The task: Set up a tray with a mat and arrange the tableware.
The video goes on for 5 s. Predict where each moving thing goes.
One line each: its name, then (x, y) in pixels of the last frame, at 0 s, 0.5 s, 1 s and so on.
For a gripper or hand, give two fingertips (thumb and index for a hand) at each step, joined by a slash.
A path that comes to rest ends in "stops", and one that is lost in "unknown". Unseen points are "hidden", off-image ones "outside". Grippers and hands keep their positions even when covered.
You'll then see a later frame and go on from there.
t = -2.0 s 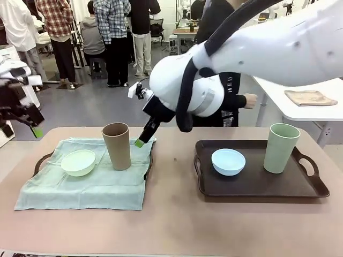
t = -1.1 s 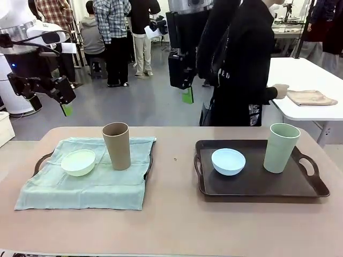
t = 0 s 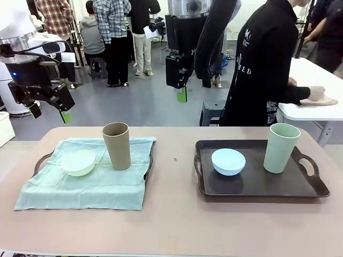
beige cloth mat: (310, 98) (310, 98) (308, 97) (308, 85) (308, 66) (306, 62) (298, 70) (289, 78) (268, 85) (238, 90) (241, 99)
hand on the left: (323, 89)/(324, 94) (330, 99)/(336, 102) (326, 97)/(333, 101) (325, 85)/(332, 91) (327, 65)/(334, 70) (322, 59)/(328, 64) (307, 66)/(311, 71) (291, 74)/(294, 77) (263, 79)/(263, 83) (227, 83)/(223, 88) (229, 90)/(224, 96)
hand on the right: (294, 81)/(296, 85) (297, 83)/(300, 88) (305, 85)/(310, 90) (307, 74)/(314, 77) (308, 56)/(316, 57) (305, 53)/(312, 54) (298, 61)/(303, 63) (292, 70)/(295, 72) (274, 77)/(277, 80) (249, 83)/(252, 88) (255, 93)/(258, 97)
robot's left gripper: (67, 121)/(39, 117) (77, 120)/(50, 120) (82, 114)/(56, 118) (76, 73)/(64, 93) (66, 62)/(61, 89) (22, 37)/(38, 76) (28, 45)/(41, 83) stops
robot's right gripper: (207, 87)/(183, 100) (285, 71)/(251, 80) (313, 65)/(275, 73) (332, 64)/(310, 51) (342, 78)/(322, 59) outside outside stops

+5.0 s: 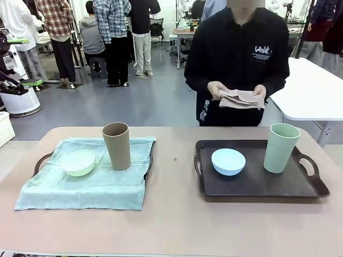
beige cloth mat: (241, 99) (247, 103) (249, 104) (249, 104) (242, 98) (238, 96) (236, 99) (237, 101) (235, 102) (238, 101) (243, 95)
hand on the left: (229, 90)/(224, 96) (232, 94)/(226, 100) (233, 95)/(228, 100) (233, 95)/(228, 100) (225, 95)/(221, 100) (228, 88)/(225, 94) (238, 76)/(237, 84) (237, 76)/(237, 83) (234, 79)/(233, 83) (221, 72)/(221, 78) (206, 67)/(204, 72)
hand on the right: (255, 93)/(258, 97) (262, 97)/(265, 102) (264, 98)/(268, 103) (264, 99)/(269, 103) (255, 84)/(261, 89) (249, 78)/(254, 82) (244, 76)/(247, 81) (243, 77)/(245, 82) (242, 79)/(243, 83) (255, 79)/(259, 84) (269, 74)/(280, 77)
robot's left gripper: (26, 44)/(40, 82) (26, 44)/(40, 82) (46, 53)/(52, 88) (50, 60)/(52, 92) (50, 60)/(53, 92) (67, 68)/(63, 95) (119, 88)/(99, 97) (134, 90)/(114, 99) (177, 112)/(155, 118) (177, 106)/(155, 112) (201, 105)/(179, 111)
robot's right gripper: outside outside outside outside outside outside outside outside outside outside (325, 70)/(331, 70)

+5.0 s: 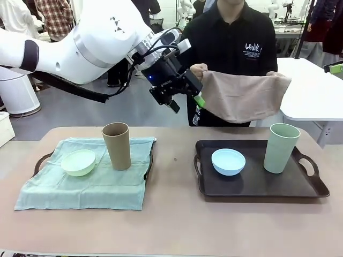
beige cloth mat: (243, 95) (244, 88) (233, 88) (223, 83) (228, 89) (228, 88) (229, 88) (230, 93) (232, 100) (235, 102) (231, 100)
hand on the left: (206, 67)/(204, 72) (207, 57)/(205, 63) (224, 36)/(220, 41) (230, 30)/(225, 34) (235, 37)/(231, 41) (240, 37)/(235, 43) (242, 39)/(238, 47) (240, 46)/(235, 52) (219, 69)/(218, 73) (223, 62)/(221, 67) (235, 58)/(231, 63)
hand on the right: (269, 74)/(280, 77) (269, 72)/(279, 75) (255, 94)/(260, 100) (240, 80)/(241, 86) (238, 46)/(237, 50) (240, 45)/(238, 52) (241, 46)/(238, 54) (243, 55)/(240, 60) (256, 64)/(257, 68) (251, 65)/(251, 70) (240, 64)/(238, 69)
robot's left gripper: (201, 105)/(179, 111) (197, 104)/(175, 110) (196, 116)/(173, 118) (199, 124)/(176, 125) (199, 135)/(176, 135) (205, 141)/(179, 138) (215, 145)/(189, 142) (216, 145)/(190, 141) (218, 141)/(193, 136) (218, 143)/(194, 138) (220, 152)/(195, 146)
robot's right gripper: (325, 70)/(331, 70) (324, 70)/(331, 70) (327, 87)/(340, 93) (332, 101)/outside (316, 113)/(331, 125) (301, 126)/(316, 139) (300, 139)/(318, 151) (300, 141)/(319, 153) (280, 146)/(296, 158) (278, 147)/(294, 160) (273, 144)/(289, 158)

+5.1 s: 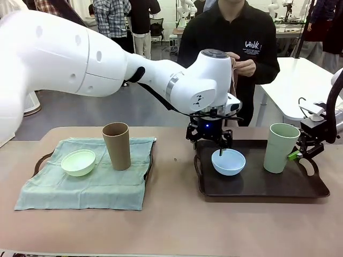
light blue bowl: (228, 162) (228, 162) (228, 161) (229, 160) (229, 160) (234, 139) (240, 116) (243, 109) stops
tall green cup: (281, 148) (280, 147) (279, 148) (279, 148) (279, 149) (289, 134) (302, 117) (311, 106) (309, 110) stops
beige cloth mat: (229, 99) (233, 97) (233, 98) (232, 100) (231, 102) (230, 100) (231, 97) (238, 100) (247, 140) (260, 167) (262, 180)
hand on the left: (238, 57)/(233, 62) (238, 59)/(234, 65) (227, 66)/(223, 71) (214, 73)/(209, 78) (200, 80)/(196, 84) (193, 78)/(189, 83) (189, 74)/(186, 79) (193, 83)/(191, 90) (197, 140)/(198, 148) (201, 176)/(202, 184) (199, 180)/(193, 197)
hand on the right: (236, 64)/(235, 68) (240, 61)/(240, 65) (246, 62)/(247, 67) (252, 65)/(254, 70) (258, 68)/(261, 72) (271, 65)/(270, 70) (285, 60)/(282, 66) (296, 70)/(294, 76) (304, 136)/(304, 143) (337, 174)/(341, 181) (327, 182)/(340, 191)
robot's left gripper: (221, 154)/(196, 148) (220, 156)/(196, 150) (219, 158)/(199, 153) (217, 161)/(207, 160) (213, 161)/(213, 161) (214, 151)/(214, 151) (224, 115)/(224, 115) stops
robot's right gripper: (273, 144)/(288, 158) (268, 147)/(284, 161) (263, 151)/(279, 164) (264, 153)/(278, 164) (263, 155)/(276, 166) (268, 148)/(283, 160) (282, 121)/(301, 136) (288, 114)/(308, 131) stops

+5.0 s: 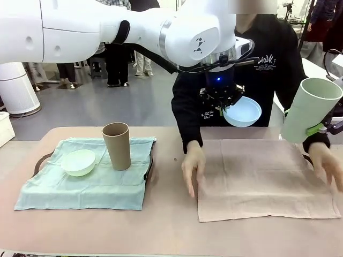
light blue bowl: (242, 111) (242, 111) (242, 111) (242, 111) (242, 112) (227, 141) (228, 141) (228, 152) stops
tall green cup: (309, 109) (309, 109) (309, 109) (309, 109) (309, 109) (295, 135) (295, 132) (288, 138) (282, 147) stops
hand on the left: (199, 180)/(193, 197) (194, 141)/(193, 152) (197, 136)/(193, 140) (202, 125)/(198, 127) (221, 111)/(220, 116) (230, 115)/(226, 119) (223, 113)/(220, 118) (197, 122)/(195, 126) (181, 125)/(178, 128) stops
hand on the right: (327, 182)/(340, 191) (302, 143)/(303, 149) (283, 132)/(286, 137) (277, 124)/(280, 127) (255, 123)/(253, 127) (250, 125)/(257, 127) (242, 124)/(248, 126) (240, 125)/(244, 128) stops
robot's left gripper: (224, 113)/(224, 113) (224, 113)/(224, 113) (224, 113)/(224, 113) (224, 113)/(224, 113) (224, 115)/(224, 115) (212, 144)/(212, 144) (213, 144)/(213, 144) (213, 154)/(213, 154) (214, 155)/(214, 155) (217, 153)/(214, 153) (221, 155)/(209, 156)
robot's right gripper: (287, 116)/(306, 132) (287, 116)/(306, 132) (287, 116)/(306, 132) (287, 116)/(306, 132) (287, 116)/(307, 133) (278, 140)/(292, 152) (278, 137)/(293, 148) (272, 143)/(286, 155) (268, 152)/(282, 163) (268, 150)/(284, 163) (270, 150)/(285, 162)

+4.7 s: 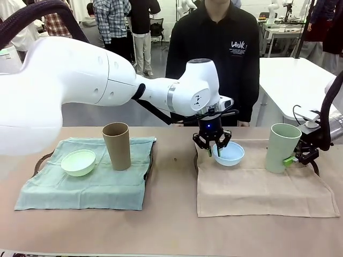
hand on the left: (181, 125)/(178, 128) (181, 125)/(178, 128) (181, 125)/(178, 128) (181, 125)/(178, 128) (181, 125)/(178, 128) (181, 125)/(178, 128) (181, 125)/(178, 128) (179, 125)/(176, 128) (176, 124)/(173, 127) (175, 121)/(172, 125) (175, 118)/(171, 123)
hand on the right: (238, 125)/(242, 128) (239, 125)/(242, 128) (239, 125)/(243, 128) (239, 125)/(243, 128) (239, 125)/(243, 128) (239, 125)/(242, 128) (238, 125)/(242, 128) (236, 125)/(240, 128) (234, 123)/(238, 126) (235, 117)/(239, 121) (236, 112)/(240, 116)
robot's left gripper: (219, 155)/(212, 155) (223, 154)/(207, 155) (225, 148)/(201, 149) (208, 128)/(183, 130) (173, 110)/(146, 110) (140, 91)/(108, 91) (146, 97)/(116, 97) (146, 95)/(116, 95) (146, 95)/(116, 95) (108, 95)/(77, 96) (85, 98)/(52, 99)
robot's right gripper: (268, 150)/(285, 163) (273, 148)/(288, 159) (289, 141)/(303, 153) (307, 131)/(319, 138) (321, 102)/(314, 103) outside/(335, 100) outside/(335, 99) outside/(335, 99) outside/(335, 99) outside outside/(338, 120)

